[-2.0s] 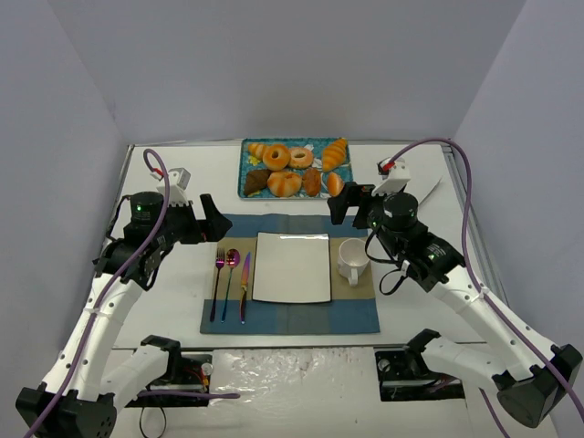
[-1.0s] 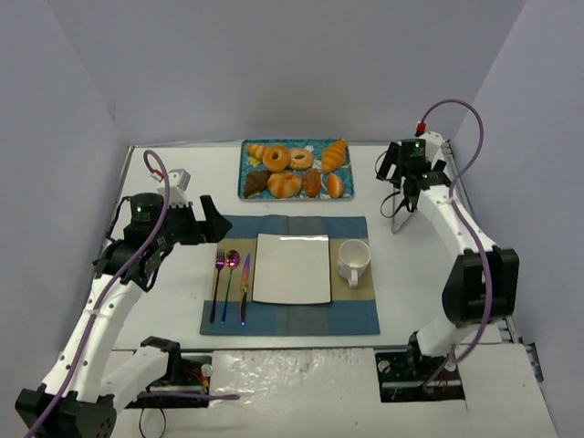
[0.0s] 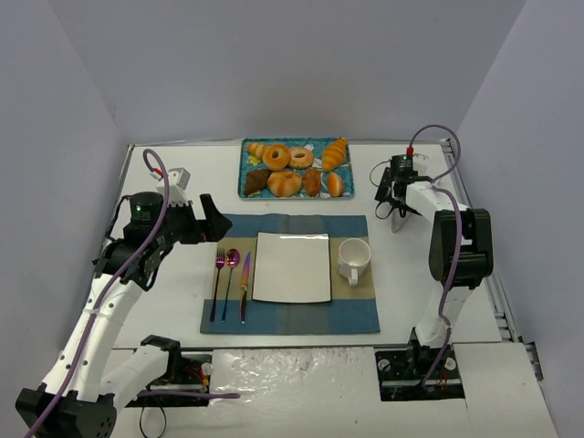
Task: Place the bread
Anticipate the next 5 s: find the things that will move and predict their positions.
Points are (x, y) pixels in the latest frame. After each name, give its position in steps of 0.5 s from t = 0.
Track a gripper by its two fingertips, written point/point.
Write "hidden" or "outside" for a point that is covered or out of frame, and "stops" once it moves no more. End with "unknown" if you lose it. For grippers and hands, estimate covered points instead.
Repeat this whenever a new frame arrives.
metal tongs: (408, 200) (408, 200) (408, 200) (407, 200) (405, 200) (401, 196) (391, 172) (347, 162) (309, 164) (294, 171) (294, 171)
right gripper: (378, 201)/(418, 214) (383, 203)/(425, 219) (382, 202)/(423, 219) (385, 201)/(420, 217) (388, 203)/(412, 217) (385, 201)/(410, 212) (375, 185)/(400, 190) (338, 178)/(360, 178) (302, 176)/(323, 173) (289, 182)/(309, 178) (288, 181)/(309, 178)

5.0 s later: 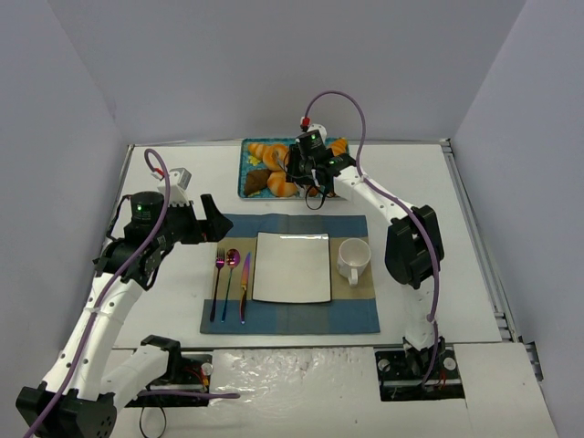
metal tongs: (294, 171) (296, 169) (296, 169) (292, 170) (294, 170) (292, 170) (291, 171) (293, 163) (299, 162) (303, 194) (297, 238)
glossy orange bagel: (276, 157) (276, 157) (276, 157) (276, 157) (276, 157) (275, 157) (275, 156) (275, 150) (276, 148) (271, 180) (262, 229)
right gripper: (288, 182)/(309, 178) (289, 178)/(310, 175) (291, 177)/(310, 174) (288, 178)/(308, 175) (289, 176)/(308, 174) (289, 176)/(308, 175) (289, 178)/(302, 175) (292, 171)/(304, 167) (297, 171)/(309, 167) (303, 203)/(314, 196) (298, 246)/(307, 239)

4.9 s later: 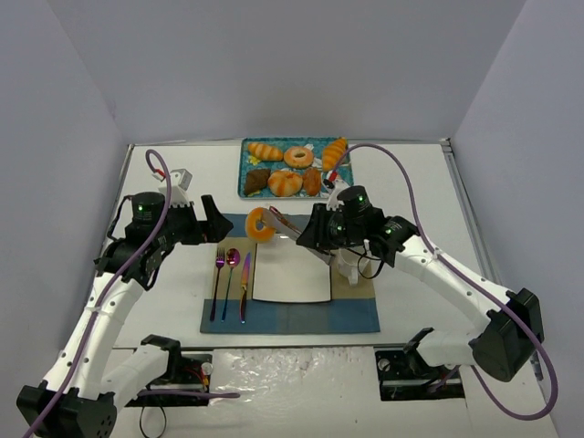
metal tongs: (297, 235) (299, 252) (299, 260) (300, 259) (306, 228) (333, 195) (344, 192) (345, 196) (345, 194) (338, 209) (325, 239)
glossy orange bagel: (261, 225) (266, 246) (269, 255) stops
small oval bread roll: (335, 184) (335, 184) (335, 184) (335, 184) hidden hidden (335, 184) (335, 184) (337, 180) (327, 194) (307, 222)
right gripper: (297, 243)/(307, 235) (299, 260)/(308, 252) (299, 268)/(308, 258) (298, 270)/(310, 256) (303, 243)/(323, 233) (324, 209)/(350, 206) (331, 202)/(357, 201) (333, 204)/(357, 203) (336, 203)/(357, 201) (331, 219)/(350, 214) (322, 248)/(337, 239)

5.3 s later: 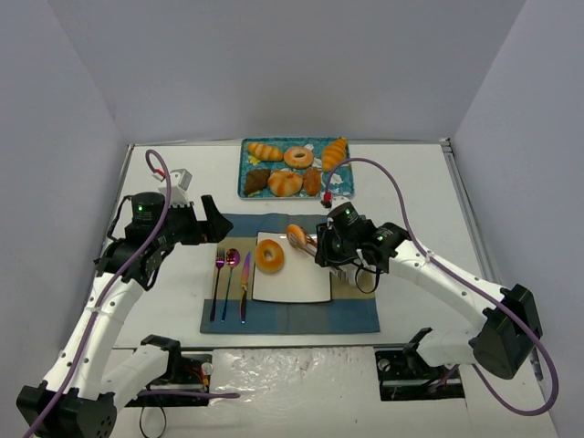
metal tongs: (318, 255) (319, 261) (322, 266) (323, 262) (326, 257) (353, 218) (383, 187) (406, 192) (403, 202) stops
small oval bread roll: (297, 236) (296, 246) (298, 253) stops
right gripper: (318, 264)/(330, 252) (318, 272)/(331, 259) (320, 278)/(334, 264) (321, 276)/(337, 260) (322, 271)/(340, 258) (345, 230)/(368, 226) (370, 196)/(398, 201) (389, 198)/(418, 208) (384, 203)/(420, 217) (384, 198)/(424, 213) (382, 181)/(439, 187)

